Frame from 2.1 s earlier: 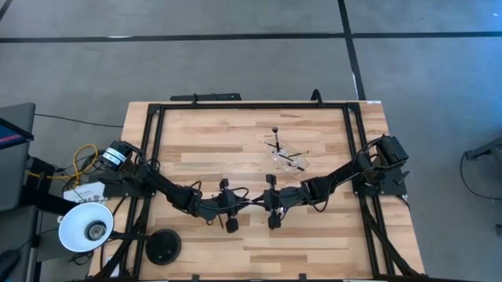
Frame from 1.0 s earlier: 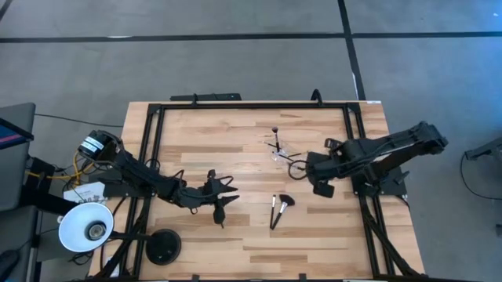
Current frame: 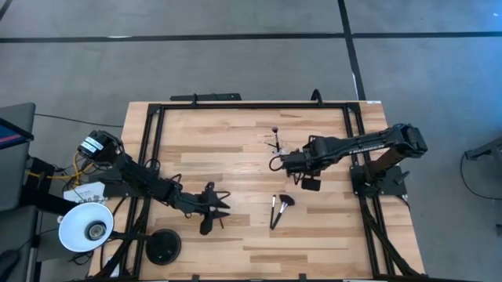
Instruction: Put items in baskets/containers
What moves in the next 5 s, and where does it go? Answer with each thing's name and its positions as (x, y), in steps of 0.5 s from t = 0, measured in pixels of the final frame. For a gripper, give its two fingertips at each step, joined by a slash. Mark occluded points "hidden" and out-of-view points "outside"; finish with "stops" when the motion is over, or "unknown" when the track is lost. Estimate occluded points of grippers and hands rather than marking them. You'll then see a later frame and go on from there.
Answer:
thin black makeup brush: (219, 215) (219, 215) (220, 215) (221, 215) (222, 214) (222, 214) (225, 210) (230, 205) (231, 207) (231, 207) (246, 201)
robot's left gripper: (230, 208)/(230, 214) (218, 210)/(217, 216) (217, 203)/(216, 208) (216, 205)/(216, 205) (225, 202)/(225, 205) (217, 200)/(216, 209) (217, 202)/(216, 206) (222, 207)/(222, 208) (225, 207)/(224, 207) (225, 207)/(224, 207) (233, 199)/(233, 204)
robot's right gripper: (310, 167)/(311, 162) (281, 190)/(281, 183) (263, 204)/(263, 197) (261, 211)/(260, 204) (274, 205)/(273, 198) (256, 214)/(255, 207) (243, 204)/(243, 198) (236, 210)/(236, 200) (230, 215)/(230, 207) (229, 210)/(229, 208) (230, 208)/(230, 208)

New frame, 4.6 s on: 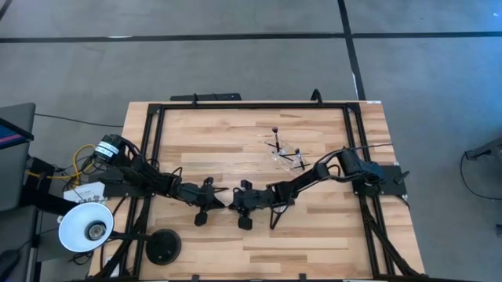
thin black makeup brush: (231, 207) (250, 200) (268, 193) (264, 190) (255, 187) (252, 186) (251, 185) (251, 184) (257, 166) (267, 144) (271, 146)
robot's left gripper: (225, 207)/(224, 207) (235, 195)/(234, 200) (226, 175)/(226, 181) (248, 179)/(249, 185) (250, 183)/(250, 189) (250, 183)/(250, 188) (250, 186)/(250, 187) (250, 186)/(250, 187) (254, 153)/(255, 153) (267, 139)/(267, 140) (269, 143)/(270, 146)
robot's right gripper: (229, 209)/(229, 208) (232, 205)/(232, 204) (269, 193)/(269, 193) (263, 185)/(263, 185) (257, 187)/(256, 187) (249, 190)/(249, 190) (249, 191)/(249, 190) (250, 192)/(250, 186) (285, 178)/(287, 170) (284, 173)/(287, 167) (282, 171)/(285, 165)

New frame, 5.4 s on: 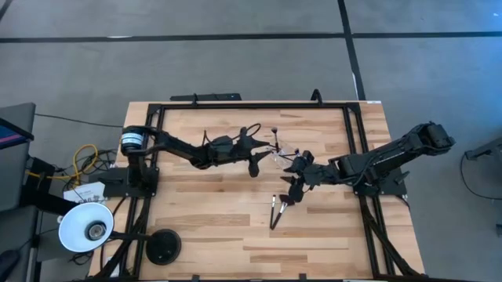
fan makeup brush: (282, 211) (282, 211) (279, 212) (277, 213) (275, 212) (273, 209) (267, 207) (262, 206) (258, 205) (257, 203) (258, 200)
small black and silver brush: (273, 211) (273, 211) (272, 209) (271, 206) (270, 204) (267, 204) (263, 204) (258, 204) stops
robot's left gripper: (270, 144)/(272, 151) (260, 181)/(261, 189) (256, 192)/(256, 200) (256, 191)/(256, 200) (248, 193)/(248, 200) (243, 201)/(243, 208) (245, 202)/(245, 209) (246, 205)/(247, 212) (249, 201)/(249, 206) (249, 202)/(249, 204) (250, 196)/(250, 199)
robot's right gripper: (281, 177)/(283, 171) (284, 203)/(283, 195) (283, 214)/(282, 203) (281, 216)/(280, 210) (277, 217)/(277, 210) (276, 214)/(276, 206) (264, 211)/(264, 209) (256, 208)/(256, 205) (256, 207)/(255, 205) (255, 205)/(255, 201) (270, 202)/(270, 192)

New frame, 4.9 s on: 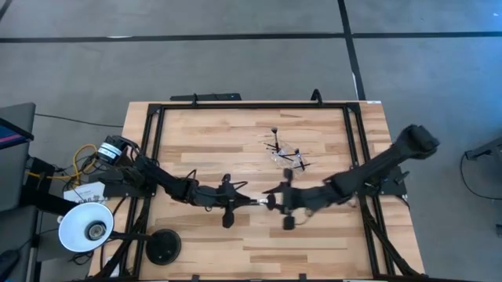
fan makeup brush: (257, 202) (259, 193) (260, 183) (260, 178) (259, 180) (259, 181) (265, 174) (293, 168) hidden hidden hidden
robot's left gripper: (250, 200)/(250, 202) (248, 184)/(249, 187) (248, 181)/(248, 184) (247, 179)/(248, 182) (247, 182)/(248, 184) (247, 181)/(248, 185) (246, 178)/(248, 187) (247, 177)/(249, 187) (247, 172)/(249, 182) (247, 190)/(247, 200) (251, 199)/(251, 206)
robot's right gripper: (262, 202)/(262, 194) (271, 195)/(272, 187) (254, 189)/(255, 183) (256, 182)/(257, 177) (258, 180)/(259, 174) (259, 178)/(259, 177) (259, 173)/(260, 172) (294, 159)/(295, 158) (305, 165)/(307, 164) (298, 171)/(301, 168) (280, 176)/(285, 168)

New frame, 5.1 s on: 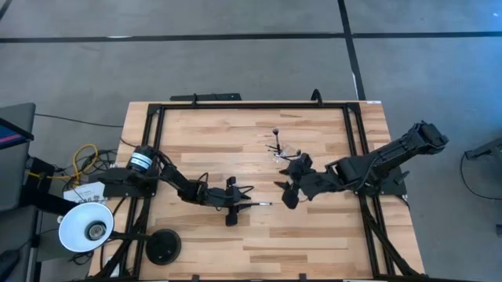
robot's right gripper: (275, 181)/(280, 171) (264, 204)/(267, 195) (261, 200)/(263, 193) (260, 204)/(262, 197) (261, 203)/(262, 197) (264, 200)/(264, 199) (267, 198)/(267, 198) (292, 170)/(292, 170) (298, 153)/(298, 153) (305, 151)/(305, 150) (302, 154)/(300, 151)

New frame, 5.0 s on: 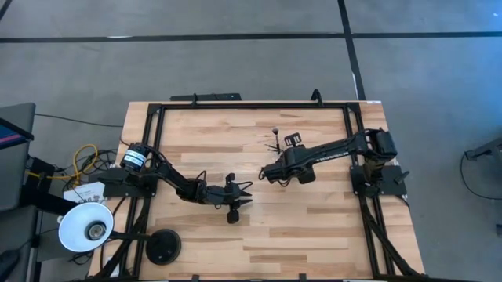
robot's left gripper: (252, 196)/(252, 201) (252, 196)/(253, 199) (209, 166)/(209, 166) (188, 163)/(188, 163) (193, 170)/(193, 170) (196, 173)/(196, 173) stops
robot's right gripper: (302, 154)/(300, 151) (297, 160)/(297, 157) (310, 170)/(310, 170) (319, 174)/(319, 174) (322, 181)/(322, 181) (327, 191)/(327, 191) (334, 185)/(334, 185) (333, 181)/(333, 181) (333, 181)/(333, 181) (337, 188)/(337, 188) (313, 191)/(313, 191)

